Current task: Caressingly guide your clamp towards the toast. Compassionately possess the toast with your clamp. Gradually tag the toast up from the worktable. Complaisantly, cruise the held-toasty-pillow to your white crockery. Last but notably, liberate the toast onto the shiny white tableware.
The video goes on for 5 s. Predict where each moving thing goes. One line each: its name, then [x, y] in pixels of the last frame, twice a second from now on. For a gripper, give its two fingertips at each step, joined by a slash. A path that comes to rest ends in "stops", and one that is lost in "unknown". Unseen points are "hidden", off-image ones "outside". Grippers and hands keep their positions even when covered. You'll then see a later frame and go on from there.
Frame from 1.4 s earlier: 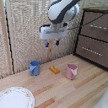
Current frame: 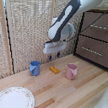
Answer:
orange toast bread piece: [55, 70] [55, 70] [55, 70] [55, 69] [55, 63] [52, 57] [47, 55] [39, 59] [28, 68] [20, 85] [18, 95]
gripper: [58, 57]/[51, 59] [59, 64]/[52, 66] [60, 69]/[52, 71] [59, 70]/[54, 71] [59, 62]/[54, 63] [57, 56]/[51, 57] [52, 54]/[46, 55] [43, 58]/[36, 60] [32, 67]/[24, 69] [23, 84]/[13, 87] [22, 97]/[12, 101]

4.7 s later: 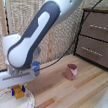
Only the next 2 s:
orange toast bread piece: [18, 91] [18, 98] [16, 99] [15, 100] [13, 101]
gripper: [22, 92]/[12, 95] [21, 98]/[11, 102] [16, 99]/[6, 103] [15, 106]/outside [17, 90]/[4, 95]

